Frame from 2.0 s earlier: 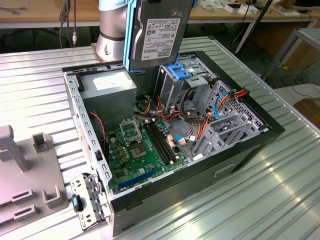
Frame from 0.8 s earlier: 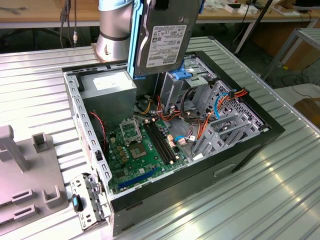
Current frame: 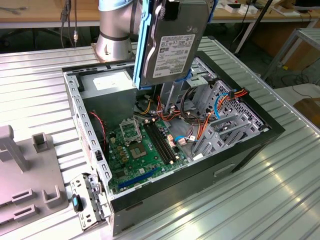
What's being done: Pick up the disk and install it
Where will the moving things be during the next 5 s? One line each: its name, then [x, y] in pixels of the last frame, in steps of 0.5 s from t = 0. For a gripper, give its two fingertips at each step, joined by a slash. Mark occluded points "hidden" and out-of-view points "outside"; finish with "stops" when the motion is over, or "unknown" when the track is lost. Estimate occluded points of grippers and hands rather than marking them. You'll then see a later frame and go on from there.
hard disk in blue caddy: [173, 41] [178, 42] [182, 43] [186, 44] [197, 45] [208, 47] [213, 52] [219, 60] [226, 71] [232, 72] [237, 73]
gripper: [160, 10]/[169, 19] [162, 13]/[172, 23] [170, 13]/[181, 23] [175, 16]/[185, 26] [183, 19]/[194, 29] [199, 21]/[210, 30] [205, 25]/[216, 35] [216, 37]/[228, 47] [224, 45]/[236, 56] [230, 49]/[243, 60] [237, 49]/[250, 60]

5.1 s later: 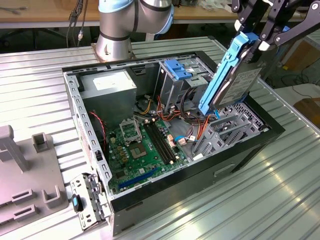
hard disk in blue caddy: [238, 73] [240, 73] [246, 74] [251, 78] [252, 81] [251, 85] [250, 88] [249, 92] [248, 95] [246, 98] [246, 100]
gripper: [238, 49]/[251, 60] [240, 49]/[252, 60] [247, 50]/[259, 60] [254, 53]/[266, 63] [253, 60]/[264, 70] [252, 64]/[263, 73] [252, 66]/[262, 76] [252, 71]/[262, 80] [250, 76]/[260, 86] [248, 80]/[258, 89] [248, 81]/[257, 91]

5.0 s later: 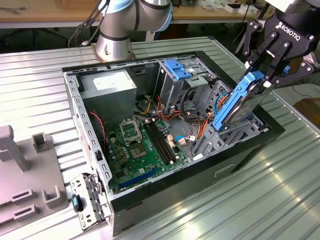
hard disk in blue caddy: [246, 100] [245, 100] [245, 100] [244, 101] [243, 102] [242, 104] [241, 106] [239, 108] [238, 110] [236, 113] [234, 115]
gripper: [248, 81]/[257, 91] [247, 82]/[257, 92] [247, 82]/[257, 92] [247, 83]/[256, 92] [245, 84]/[255, 94] [245, 85]/[254, 95] [244, 87]/[253, 97] [241, 91]/[251, 100] [240, 93]/[249, 102] [238, 96]/[247, 105] [236, 99]/[245, 108]

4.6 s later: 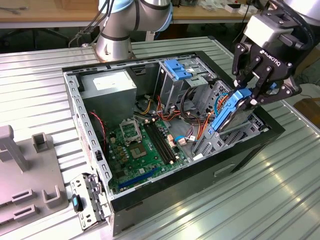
hard disk in blue caddy: [235, 113] [234, 115] [232, 117] [231, 119] [230, 121] [229, 123] [228, 124] [227, 125] [227, 126] [223, 131] [220, 136]
gripper: [238, 96]/[246, 106] [236, 99]/[245, 108] [235, 101]/[243, 111] [233, 104]/[241, 113] [232, 106]/[240, 116] [230, 109]/[238, 118] [229, 112]/[237, 121] [227, 114]/[235, 123] [227, 115]/[235, 124] [226, 112]/[237, 126] [226, 112]/[237, 126]

